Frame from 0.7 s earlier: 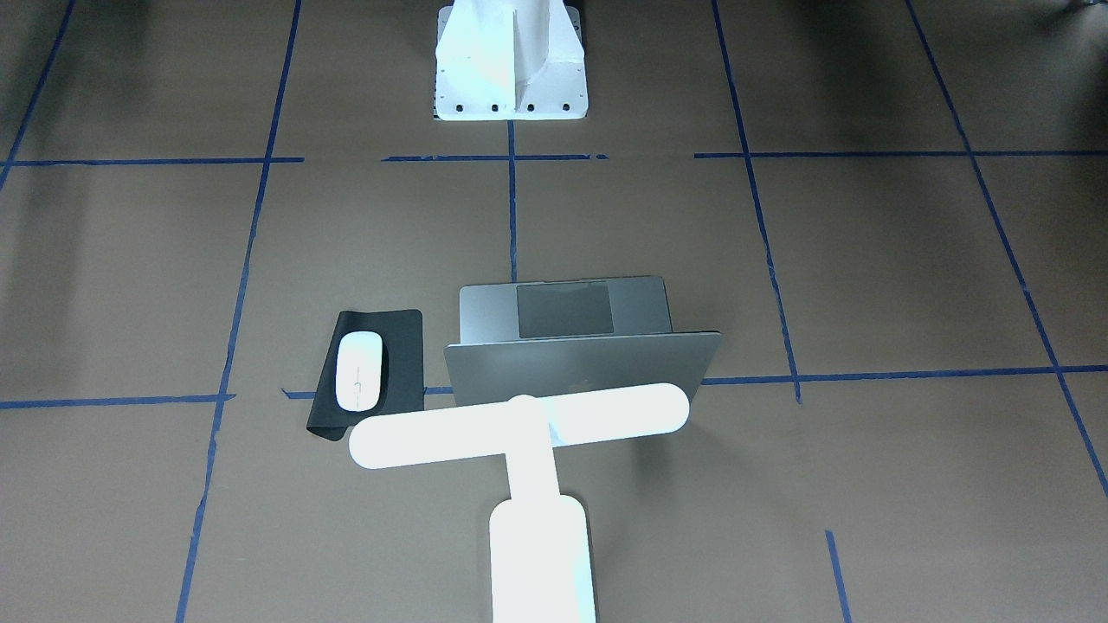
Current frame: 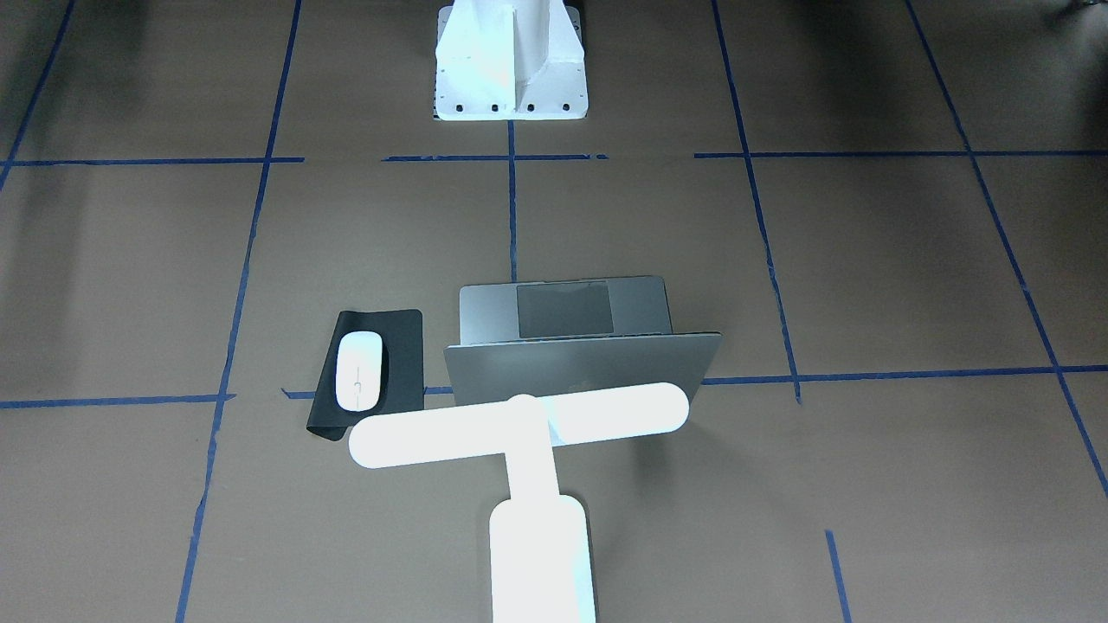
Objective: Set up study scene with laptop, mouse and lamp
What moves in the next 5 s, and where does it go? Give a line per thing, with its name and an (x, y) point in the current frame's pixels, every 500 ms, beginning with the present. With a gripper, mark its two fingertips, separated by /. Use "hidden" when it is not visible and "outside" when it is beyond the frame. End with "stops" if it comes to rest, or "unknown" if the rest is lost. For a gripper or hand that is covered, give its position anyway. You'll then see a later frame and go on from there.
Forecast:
robot's left gripper: outside outside outside outside outside outside/(1106, 169) outside/(1106, 167) outside/(1106, 166) outside/(1101, 166) outside outside

